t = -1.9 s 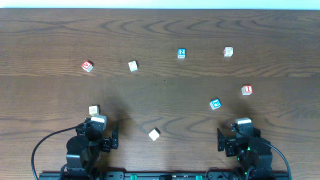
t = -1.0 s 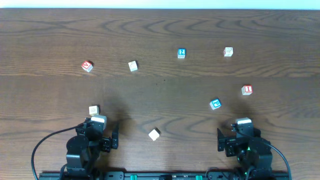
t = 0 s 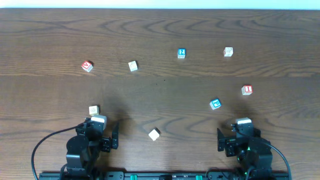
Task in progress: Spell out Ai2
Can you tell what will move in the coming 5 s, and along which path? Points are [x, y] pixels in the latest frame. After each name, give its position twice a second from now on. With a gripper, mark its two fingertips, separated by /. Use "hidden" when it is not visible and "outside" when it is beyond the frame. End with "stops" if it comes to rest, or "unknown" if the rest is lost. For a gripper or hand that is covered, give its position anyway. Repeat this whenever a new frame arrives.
robot's right gripper: [219, 129]/[244, 125] [220, 125]/[245, 121] [203, 121]/[218, 116] [232, 97]/[244, 104] [252, 74]/[267, 90] [252, 72]/[272, 79] [242, 86]/[258, 87] [243, 90]/[257, 91] [244, 87]/[256, 89] [244, 89]/[251, 91] [242, 90]/[248, 91]

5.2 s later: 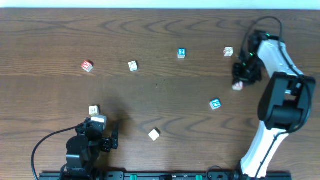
red letter I block: [238, 85] [206, 53] [165, 73] [165, 76] [165, 79] stops
robot's right gripper: [234, 82]/[240, 83] [185, 56]/[191, 56] [162, 72]/[168, 72] [162, 76]/[168, 76] [162, 78]/[167, 78] [160, 79]/[169, 80] [159, 58]/[179, 60] [180, 38]/[200, 40] [177, 50]/[193, 50] [177, 51]/[189, 51] [178, 53]/[186, 53]

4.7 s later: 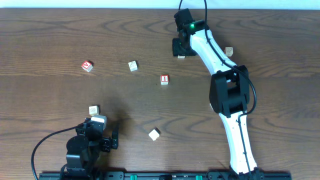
blue number 2 block: [182, 53] [182, 53] [181, 55] [178, 66] [187, 58] [182, 71] [176, 73] [175, 76] [174, 78] stops
robot's right gripper: [177, 53]/[187, 53] [179, 53]/[185, 53] [179, 53]/[184, 54] [173, 69]/[179, 68] [184, 58]/[191, 58] [178, 71]/[184, 71] [173, 73]/[178, 73] [171, 79]/[177, 79] [170, 79]/[177, 79] [170, 78]/[178, 78] [169, 72]/[179, 72]

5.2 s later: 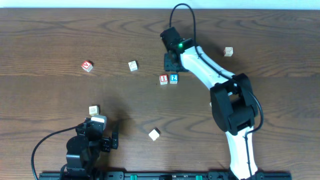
robot's left gripper: [94, 119]/[118, 124] [94, 119]/[118, 124] [94, 119]/[118, 124] [98, 111]/[122, 119] [94, 103]/[119, 109] [67, 75]/[95, 72] [58, 53]/[84, 56] [70, 53]/[91, 62] [73, 51]/[93, 61] [77, 60]/[95, 70] [80, 60]/[93, 68]
robot's right gripper: [172, 65]/[183, 66] [185, 49]/[185, 49] [191, 64]/[191, 64] [180, 103]/[202, 96] [176, 100]/[204, 92] [178, 83]/[206, 75] [182, 82]/[211, 75] [182, 80]/[211, 73] [182, 79]/[211, 73] [182, 78]/[211, 73] [182, 76]/[211, 72]

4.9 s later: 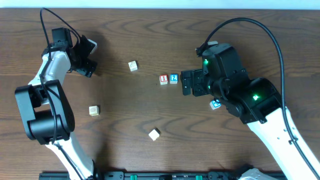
red letter A block: hidden hidden hidden hidden [93, 66] [101, 69] [113, 73] [121, 76] hidden hidden hidden
robot's left gripper: [79, 60]/[94, 68] [83, 63]/[94, 70] [86, 65]/[93, 68] [86, 66]/[91, 67] [91, 66]/[95, 64] [99, 70]/[103, 66] [106, 79]/[110, 75] [129, 78]/[133, 74] [142, 84]/[146, 79] [146, 80]/[148, 74] [149, 81]/[151, 76]
robot's right gripper: [181, 77]/[210, 72] [183, 75]/[212, 71] [183, 75]/[212, 71] [183, 75]/[212, 71] [182, 74]/[212, 70] [182, 75]/[211, 71] [182, 76]/[211, 72] [184, 80]/[213, 76] [186, 84]/[214, 79] stops

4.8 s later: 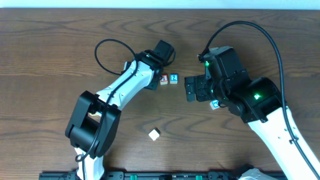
robot's left gripper: [149, 81]/[150, 75] [150, 81]/[152, 75] [150, 79]/[152, 73] [152, 82]/[153, 77] [152, 83]/[154, 77] [152, 84]/[155, 76] [149, 88]/[155, 74] [135, 68]/[144, 63] [139, 65]/[140, 65] [143, 80]/[143, 80] [143, 78]/[143, 78]
robot's right gripper: [186, 85]/[215, 80] [185, 86]/[213, 81] [184, 86]/[213, 81] [184, 86]/[213, 81] [184, 86]/[213, 81] [184, 86]/[212, 80] [184, 85]/[212, 80] [193, 84]/[205, 80] [199, 76]/[199, 76] [186, 70]/[186, 70] [185, 74]/[185, 74]

